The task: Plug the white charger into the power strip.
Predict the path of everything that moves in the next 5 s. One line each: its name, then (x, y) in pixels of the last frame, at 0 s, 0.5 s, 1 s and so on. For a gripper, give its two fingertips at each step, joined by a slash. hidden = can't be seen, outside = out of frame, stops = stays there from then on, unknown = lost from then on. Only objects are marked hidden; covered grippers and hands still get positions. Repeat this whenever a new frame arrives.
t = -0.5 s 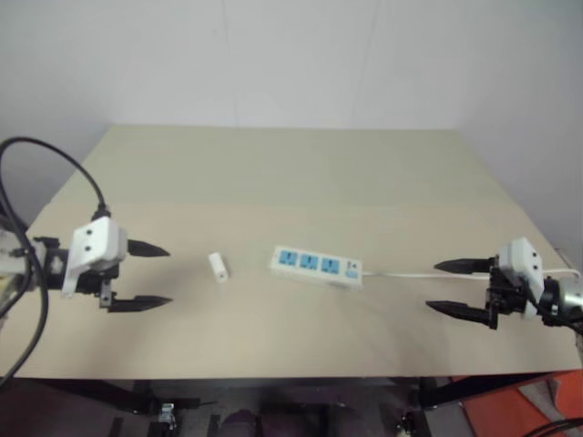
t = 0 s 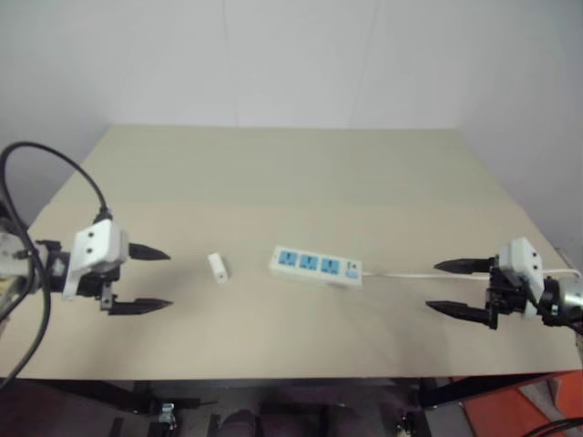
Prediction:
left gripper: (171, 258)/(174, 303) (173, 258)/(175, 303) (175, 259)/(177, 304) (176, 259)/(178, 304) (198, 256)/(187, 295) (220, 253)/(196, 285) (234, 259)/(200, 281) (239, 266)/(201, 279) (233, 265)/(197, 277) (231, 266)/(197, 277) (224, 268)/(212, 273)
right gripper: (433, 266)/(424, 302) (402, 264)/(394, 298) (372, 261)/(363, 294) (347, 259)/(338, 290) stops

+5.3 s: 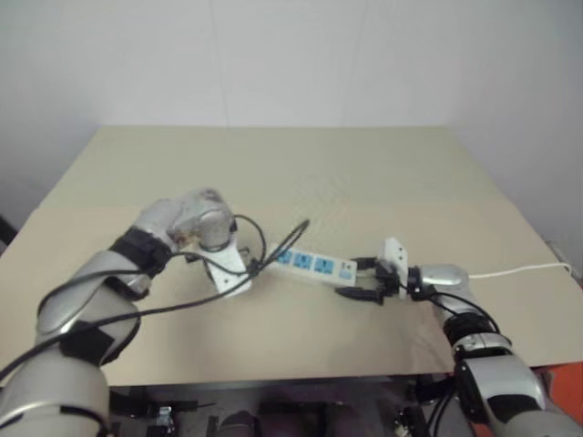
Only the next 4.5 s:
white charger: hidden hidden (292, 269) (297, 275) (302, 280) (304, 284) (303, 289) (303, 292) (306, 293) (309, 293)
white power strip with blue sockets: (311, 267) (299, 283) (290, 293) (289, 294) (288, 294) (287, 295) (287, 297) (287, 299) (289, 299) (291, 299)
left gripper: (230, 267)/(219, 274) (273, 255)/(268, 267) (305, 257)/(304, 272) (310, 262)/(310, 276) (314, 268)/(315, 281) (315, 273)/(316, 286) (313, 279)/(314, 293) (305, 282)/(305, 299) (270, 276)/(270, 304) (234, 269)/(234, 310)
right gripper: (344, 262)/(334, 290) (333, 271)/(327, 303) (325, 278)/(320, 312) (324, 278)/(319, 313) (323, 278)/(318, 313) (322, 279)/(317, 314) (320, 282)/(316, 317) (321, 284)/(316, 318) (326, 283)/(323, 318) (331, 282)/(329, 319)

